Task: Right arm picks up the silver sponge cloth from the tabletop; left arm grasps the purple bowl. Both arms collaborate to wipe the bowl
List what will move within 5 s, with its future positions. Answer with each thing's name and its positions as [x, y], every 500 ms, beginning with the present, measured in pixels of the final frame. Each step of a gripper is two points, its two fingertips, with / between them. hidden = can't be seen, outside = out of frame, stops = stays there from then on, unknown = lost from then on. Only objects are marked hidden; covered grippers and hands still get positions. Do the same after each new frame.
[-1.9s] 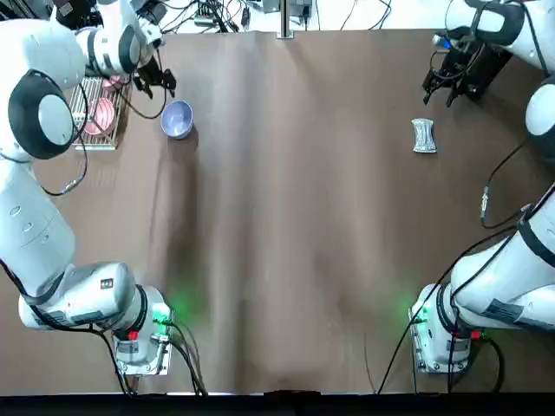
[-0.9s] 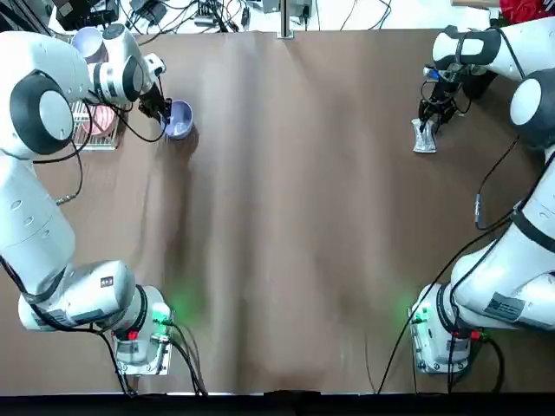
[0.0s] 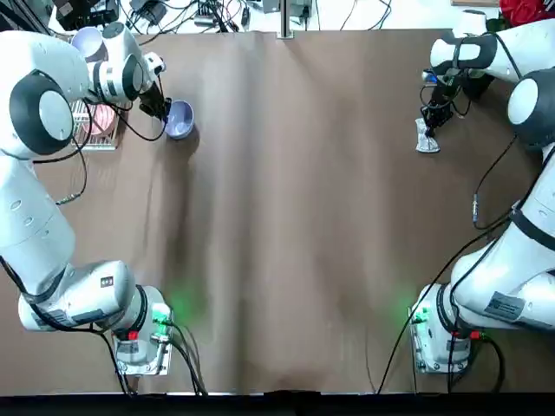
purple bowl: [178, 120] [182, 114] [212, 101] [263, 109] [287, 118] [299, 127] [304, 132] stops
silver sponge cloth: [427, 136] [429, 117] [430, 75] [409, 78] [378, 90] [343, 107] [320, 120] [313, 127] [307, 134] stops
left gripper: [163, 122]/[167, 121] [166, 116]/[170, 115] [197, 107]/[201, 104] [246, 116]/[250, 113] [271, 125]/[275, 122] [284, 134]/[289, 131] [290, 138]/[295, 135] stops
right gripper: [427, 135]/[431, 136] [429, 116]/[433, 117] [430, 75]/[434, 75] [409, 77]/[413, 79] [378, 89]/[383, 91] [344, 106]/[348, 107] [321, 119]/[324, 121] [314, 127]/[317, 129] [308, 135]/[312, 136] stops

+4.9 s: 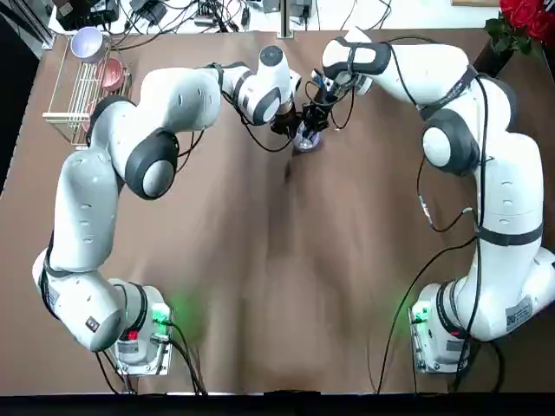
purple bowl: [304, 132] [306, 133] [305, 131] [304, 130] [303, 129] [299, 124] [274, 108] [221, 97] [178, 111] [171, 117] [171, 117]
silver sponge cloth: [307, 134] [309, 136] [310, 132] [310, 128] [314, 121] [327, 111] [376, 103] [423, 119] [421, 138] stops
left gripper: [290, 138]/[295, 135] [292, 139]/[296, 136] [291, 137]/[296, 135] [291, 136]/[295, 134] [289, 135]/[294, 133] [285, 131]/[289, 128] [258, 112]/[262, 109] [205, 99]/[210, 96] [163, 111]/[168, 110] [152, 116]/[166, 117] [132, 67]/[156, 70]
right gripper: [304, 137]/[309, 139] [311, 138]/[314, 139] [311, 132]/[315, 133] [311, 125]/[316, 127] [314, 119]/[318, 121] [326, 110]/[330, 112] [376, 102]/[380, 104] [423, 118]/[428, 120] [421, 127]/[431, 130] [428, 81]/[451, 85] outside

